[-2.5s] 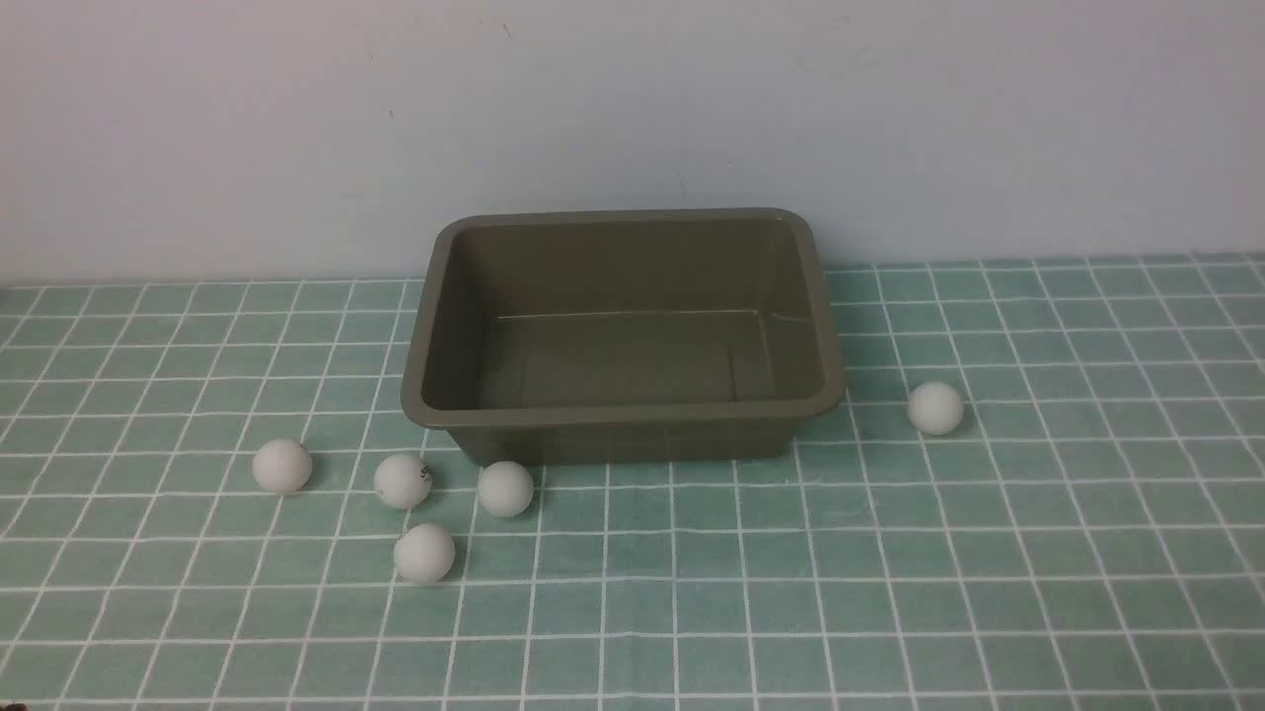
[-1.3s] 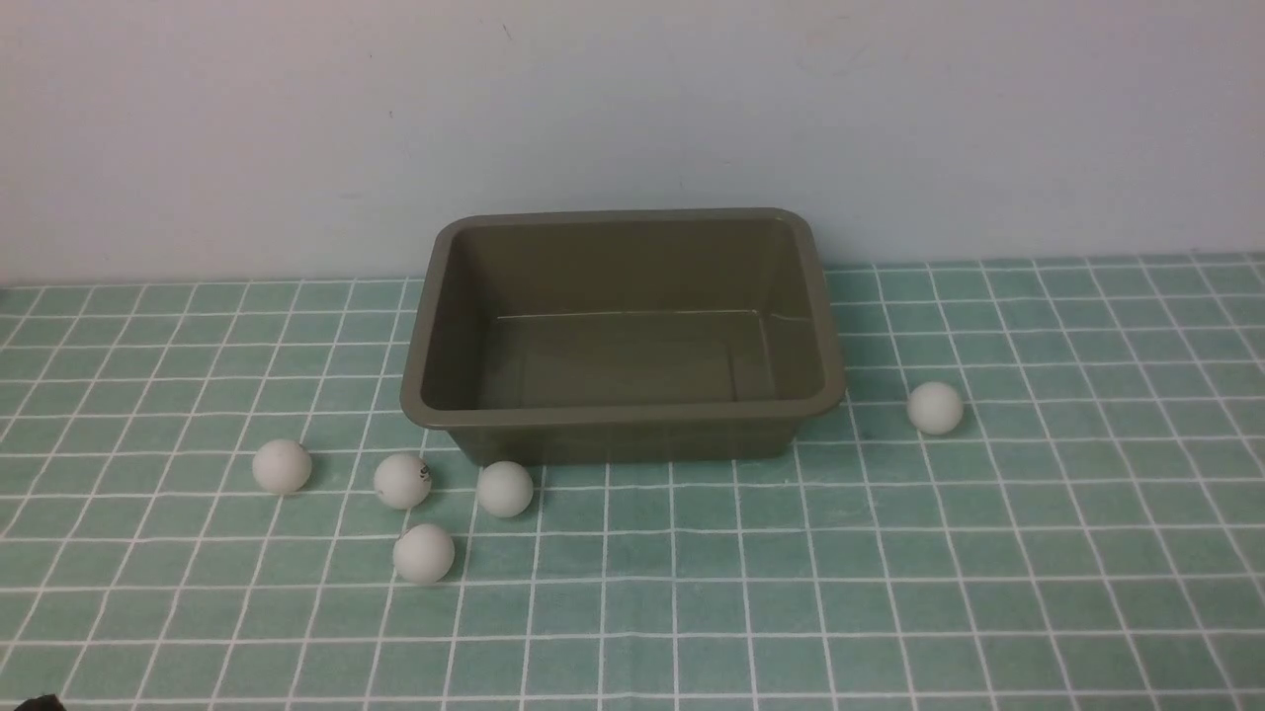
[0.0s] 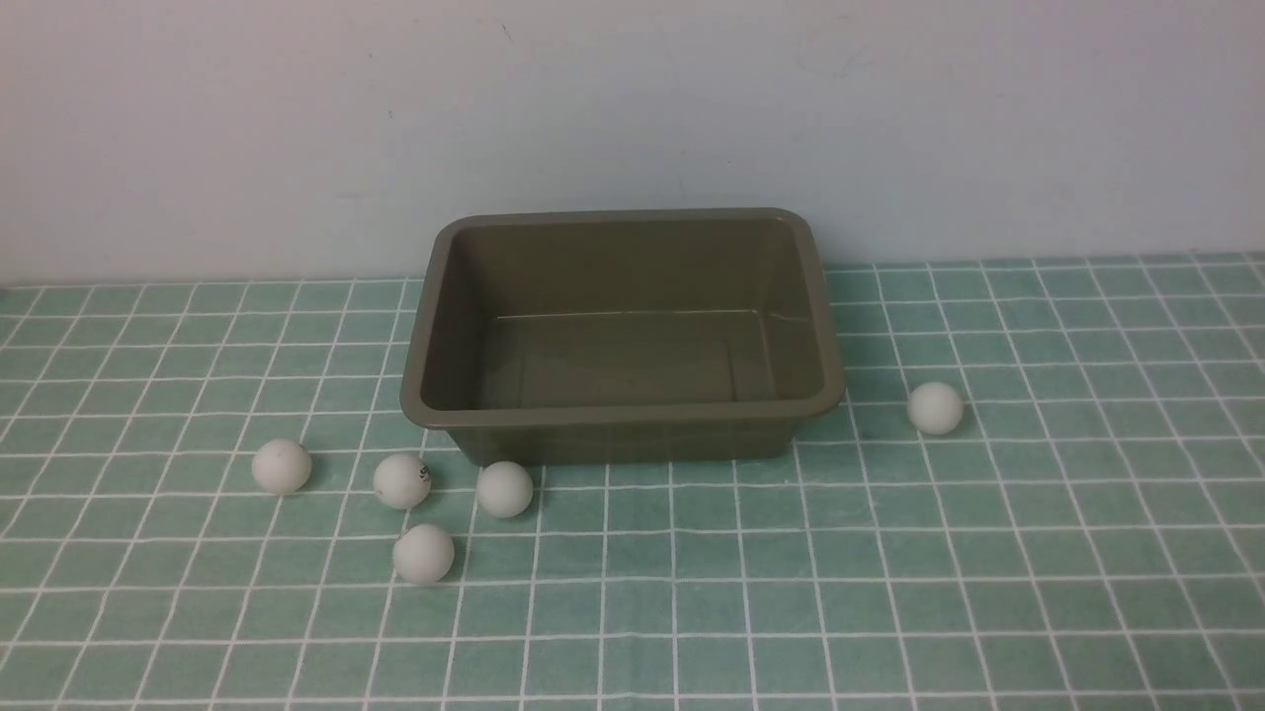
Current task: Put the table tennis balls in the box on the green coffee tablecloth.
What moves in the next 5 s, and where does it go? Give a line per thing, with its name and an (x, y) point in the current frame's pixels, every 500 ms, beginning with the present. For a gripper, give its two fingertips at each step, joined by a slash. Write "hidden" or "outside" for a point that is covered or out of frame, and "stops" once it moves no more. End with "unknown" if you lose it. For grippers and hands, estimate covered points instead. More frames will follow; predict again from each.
white table tennis ball: (281, 466) (281, 466) (281, 466) (281, 466) (281, 466) (279, 466) (279, 466) (275, 466) (271, 468) (229, 464) (364, 239)
robot's left gripper: outside outside outside (122, 378)/(124, 378) (208, 390)/(253, 394) (249, 374)/(324, 392) (250, 436)/(322, 455) (252, 458)/(322, 478) (216, 470)/(262, 486) (214, 312)/(265, 325) (455, 250)/(500, 264)

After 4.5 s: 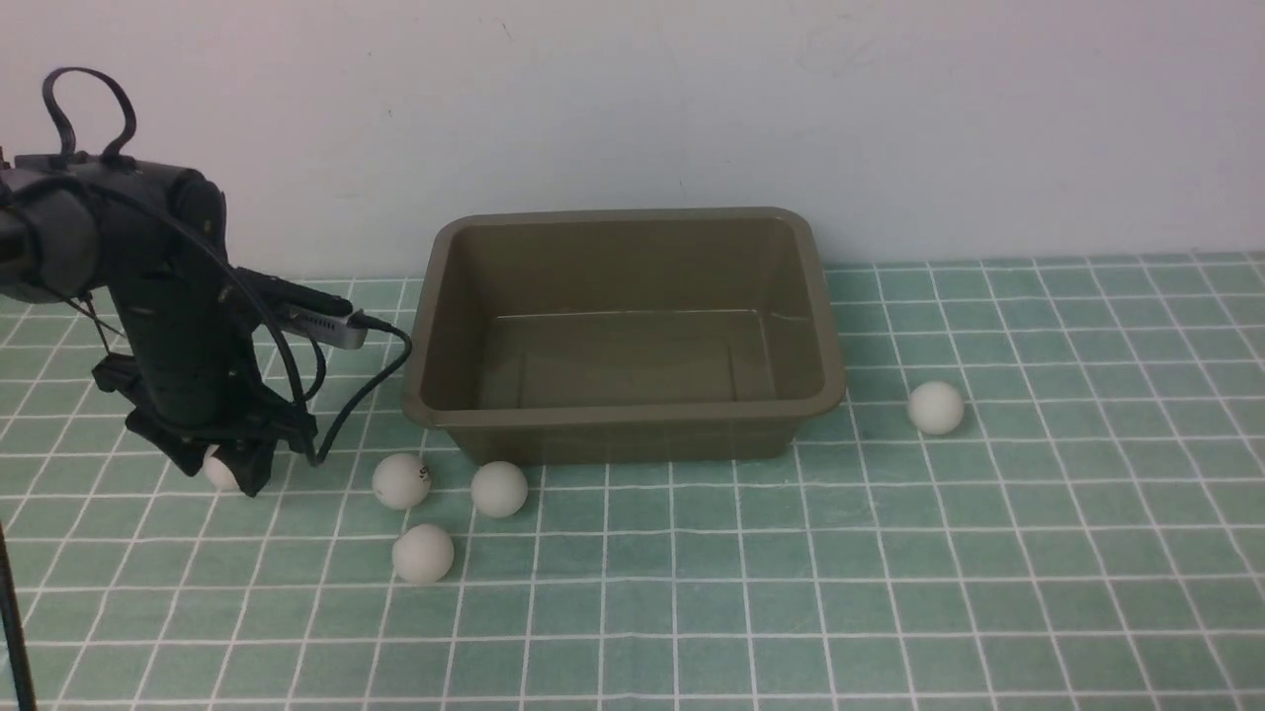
white table tennis ball: (229, 464) (364, 239) (522, 336) (544, 376) (557, 385) (569, 399) (583, 399) stops
white table tennis ball: (423, 553) (423, 553) (423, 553) (423, 553) (423, 553) (423, 553) (422, 554) (420, 556) (419, 559) (414, 566) (423, 443)
robot's left gripper: (214, 312)/(265, 325) (455, 250)/(500, 264) (501, 329)/(551, 354) (402, 248)/(472, 279) (319, 398)/(398, 424) (337, 513)/(413, 535) (362, 529)/(433, 550) (384, 529)/(453, 549) (392, 536)/(460, 557) (401, 545)/(450, 559) (390, 473)/(435, 488)

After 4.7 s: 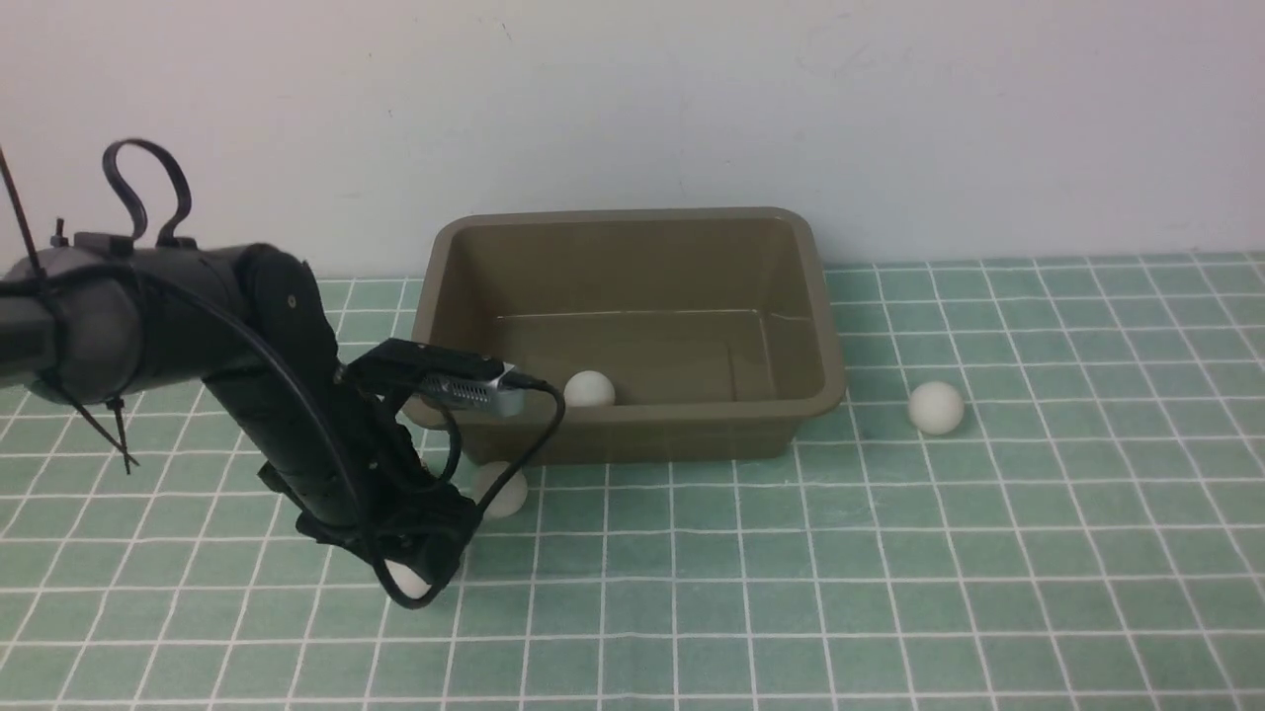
white table tennis ball: (411, 569) (434, 334) (470, 338) (495, 378) (504, 392) stops
white table tennis ball with logo: hidden (401, 480) (401, 480) (401, 480) (401, 480) (401, 480) (401, 480) (401, 480) (401, 480) (399, 471) (395, 453)
robot's left gripper: (397, 561)/(442, 575) (417, 312)/(464, 326) (456, 284)/(500, 297) (468, 342)/(525, 361) (397, 221)/(451, 243) (245, 275)/(300, 298) (290, 392)/(325, 438) (332, 427)/(362, 492) (369, 396)/(402, 460) (374, 425)/(409, 483) (373, 431)/(411, 484)

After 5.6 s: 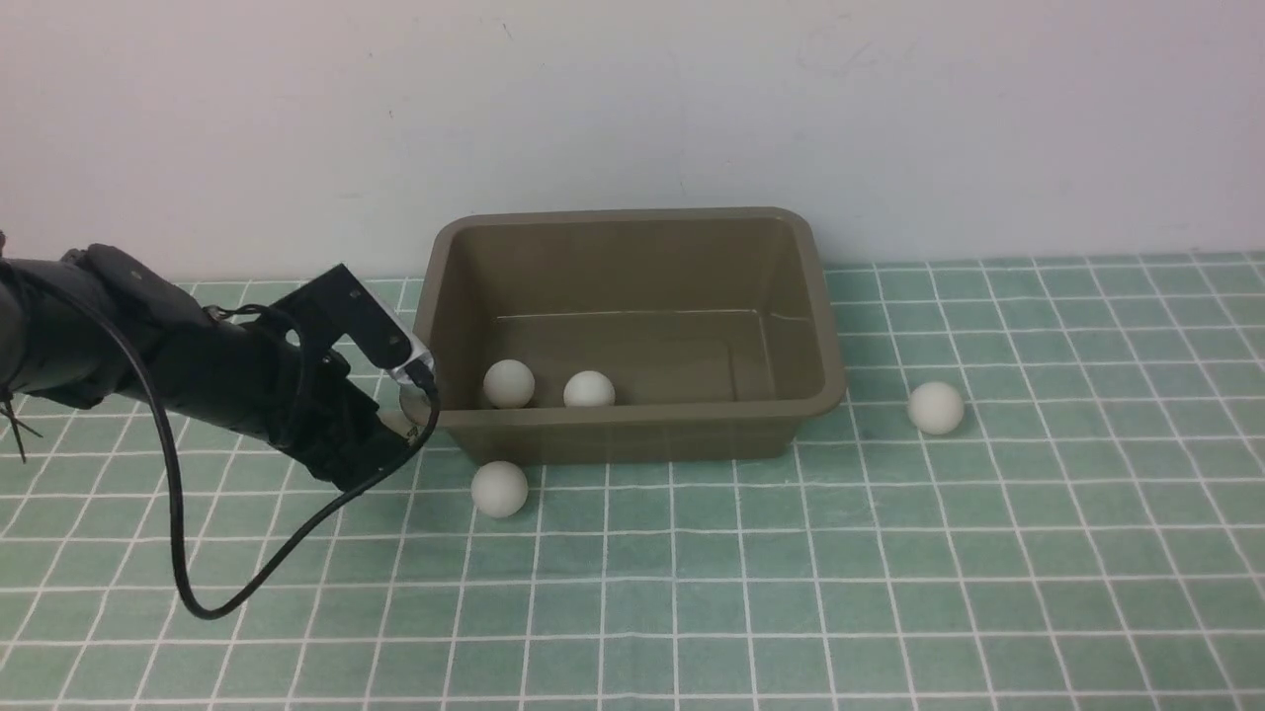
white table tennis ball: (589, 397) (589, 397) (589, 397) (589, 397) (589, 397) (589, 397) (603, 386) (616, 376) (615, 378) (608, 384) (605, 387)
white table tennis ball: (508, 383) (508, 383) (508, 383) (508, 383) (508, 383) (524, 427) (566, 420) (585, 419) (580, 420) (570, 420) (564, 421)
white table tennis ball with logo: (389, 433) (316, 389) (467, 334) (484, 326) (492, 314) hidden (502, 332) (501, 342) (505, 373) hidden hidden
robot's left gripper: (379, 430)/(401, 460) (303, 378)/(331, 407) (455, 322)/(483, 354) (467, 307)/(500, 335) (474, 302)/(507, 327) (480, 311)/(524, 350) (461, 197)/(515, 239) (296, 386)/(361, 423) (360, 530)/(424, 544) (460, 536)/(520, 552) (448, 505)/(528, 528)

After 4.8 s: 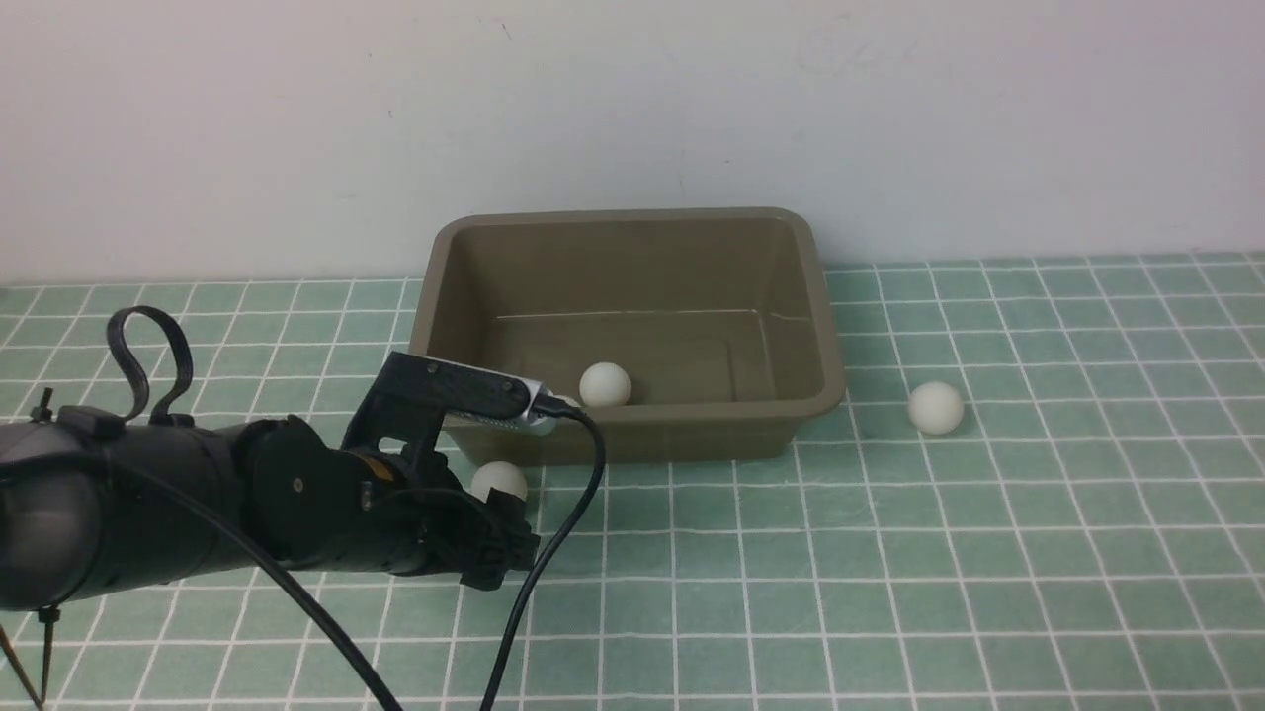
robot's left gripper: (454, 528)/(522, 548) (446, 512)/(527, 535) (445, 500)/(525, 522) (444, 493)/(525, 511) (459, 500)/(540, 515) (467, 507)/(548, 523) (466, 505)/(546, 519) (489, 477)/(562, 491) (501, 501)/(547, 510) (502, 529)/(549, 539) (493, 579)/(542, 592)

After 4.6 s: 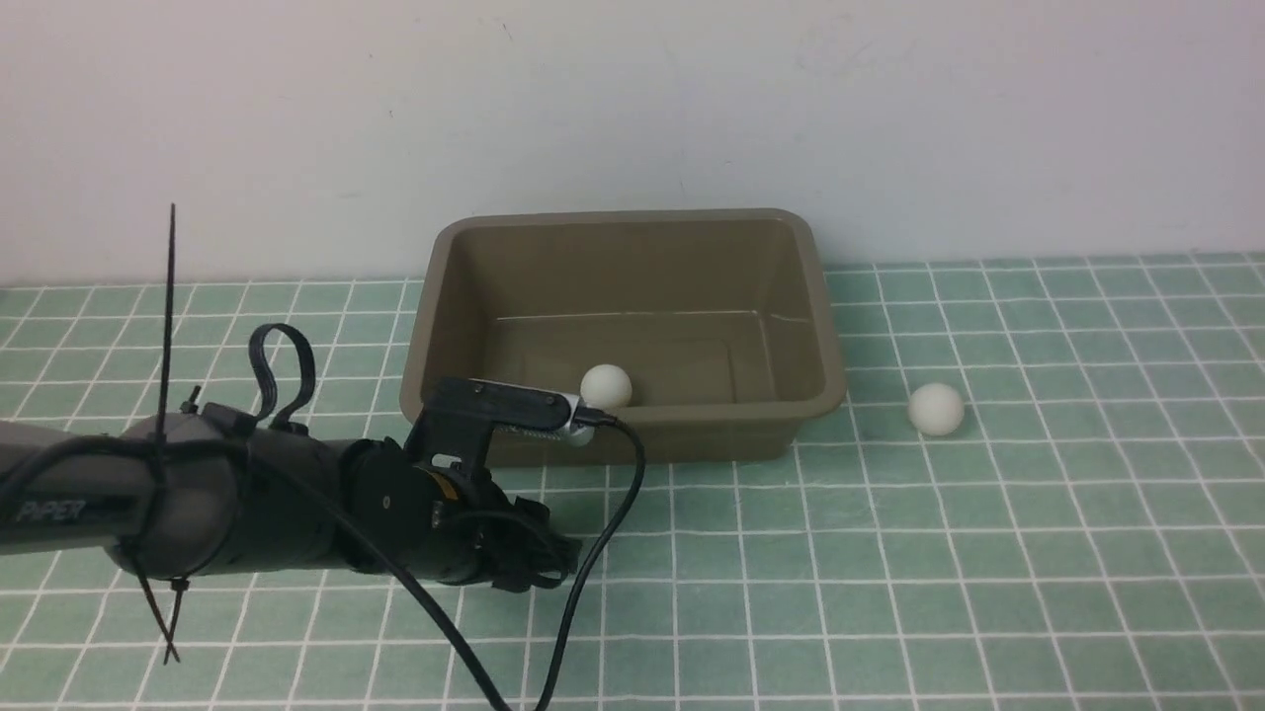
white table tennis ball: (605, 387) (605, 387) (605, 387) (605, 387) (627, 387) (686, 371) (720, 355) (734, 354) stops
white table tennis ball: hidden hidden (498, 438) hidden (557, 379) (553, 320) (579, 315) (607, 318) (628, 320) (653, 319) (678, 318)
robot's left gripper: (501, 539)/(548, 550) (490, 583)/(539, 596) (486, 515)/(538, 533) (555, 305)/(605, 317) (561, 341)/(626, 368) (532, 174)/(541, 180) (361, 187)/(361, 187) (274, 435)/(274, 435) (121, 603)/(121, 603) outside outside
robot's right gripper: outside outside outside outside outside outside outside outside outside outside (1082, 309)/(1083, 309)

